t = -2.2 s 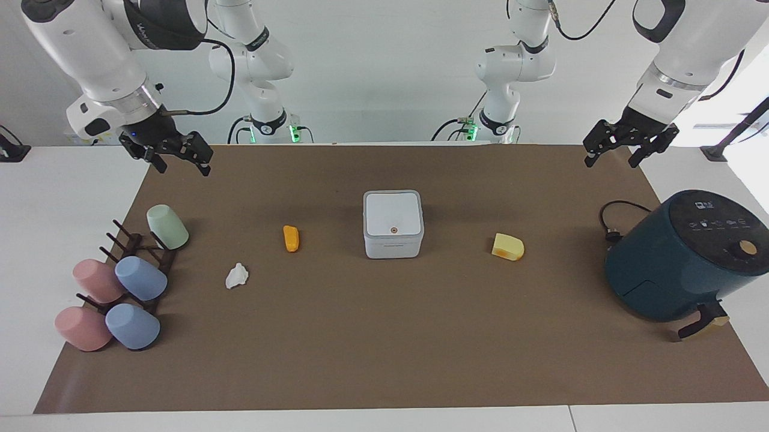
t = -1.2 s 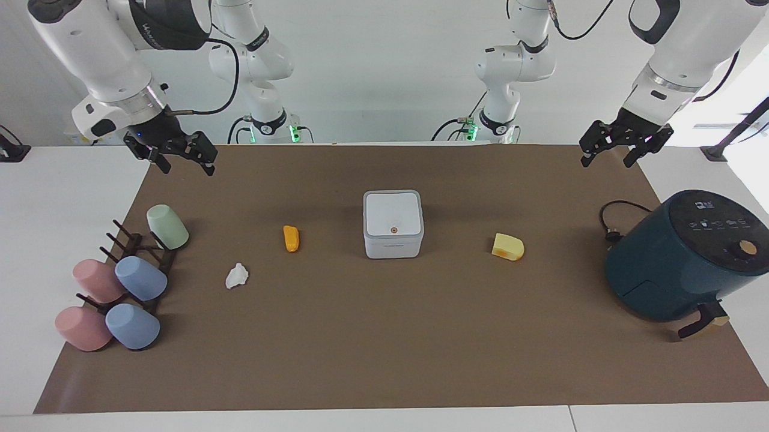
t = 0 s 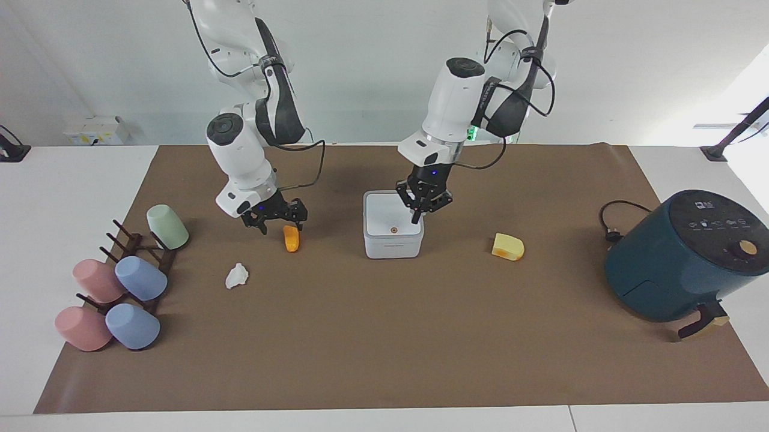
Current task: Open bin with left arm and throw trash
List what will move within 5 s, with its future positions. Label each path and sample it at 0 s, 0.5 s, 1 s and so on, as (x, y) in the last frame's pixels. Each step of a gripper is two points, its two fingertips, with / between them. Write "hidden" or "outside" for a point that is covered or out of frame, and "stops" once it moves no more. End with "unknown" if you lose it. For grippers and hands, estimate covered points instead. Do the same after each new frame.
orange food piece: (291, 238) (291, 238) (291, 238) (290, 236) (295, 228) (351, 223) (391, 221) (389, 223) stops
left gripper: (264, 233)/(300, 229) (272, 240)/(306, 235) (281, 241)/(304, 238) (283, 238)/(299, 236) (289, 227)/(306, 226) (344, 221)/(363, 222) (382, 216)/(403, 219) (372, 213)/(403, 217) (311, 227)/(353, 229) (239, 258)/(282, 255) (211, 275)/(254, 271)
right gripper: (412, 222)/(417, 222) (399, 229)/(404, 229) (395, 225)/(400, 225) (422, 202)/(427, 202) (489, 192)/(511, 192) (535, 188)/(570, 187) (557, 193)/(600, 193) (542, 216)/(584, 216) (513, 239)/(551, 241) (494, 247)/(525, 246) (493, 246)/(514, 242)

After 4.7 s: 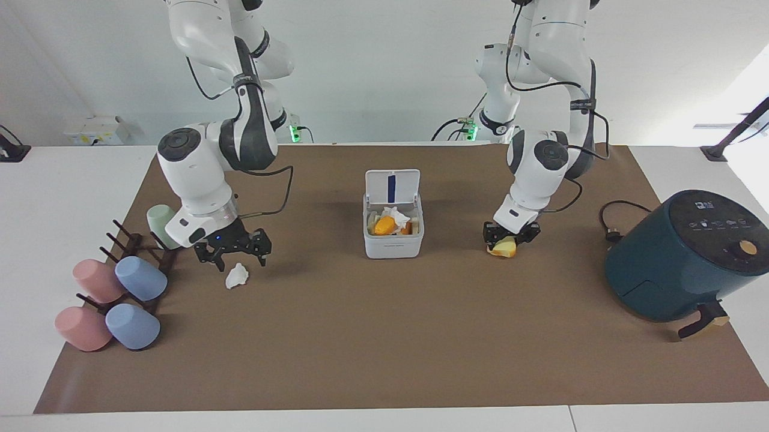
yellow wedge: (502, 246) (497, 241) (424, 217) (396, 213) stops
crumpled white tissue: (237, 276) (237, 276) (237, 276) (236, 279) (233, 275) (248, 264) (328, 234) (383, 221) (390, 220) (388, 228) (388, 228)
left gripper: (221, 270)/(263, 265) (205, 280)/(246, 275) (217, 281)/(248, 274) (227, 278)/(241, 275) (228, 272)/(237, 269) (244, 260)/(253, 259) (327, 230)/(335, 229) (383, 218)/(392, 216) (382, 214)/(398, 217) (368, 205)/(402, 212) (328, 201)/(367, 207)
right gripper: (490, 248)/(517, 245) (490, 242)/(507, 238) (416, 217)/(434, 215) (386, 211)/(408, 212) (390, 203)/(423, 204) (462, 202)/(501, 202) (540, 193)/(581, 194) (570, 177)/(613, 178) (577, 170)/(620, 172) stops

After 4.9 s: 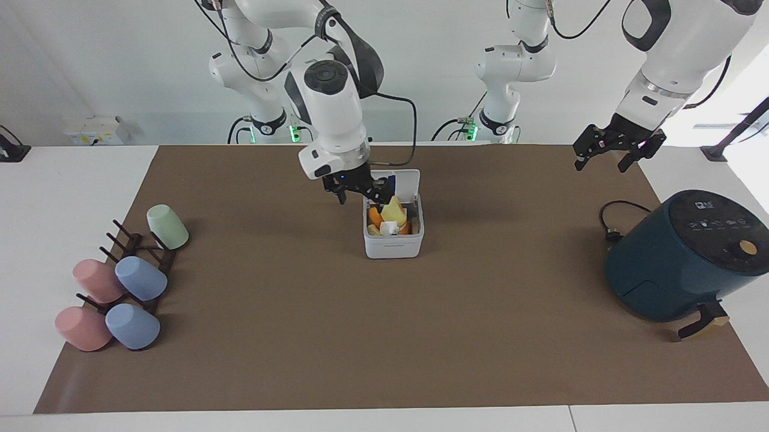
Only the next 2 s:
left gripper: (342, 203)/(381, 209) (233, 189)/(276, 194) (207, 159)/(251, 164) (206, 159)/(250, 162) (191, 164)/(236, 167)

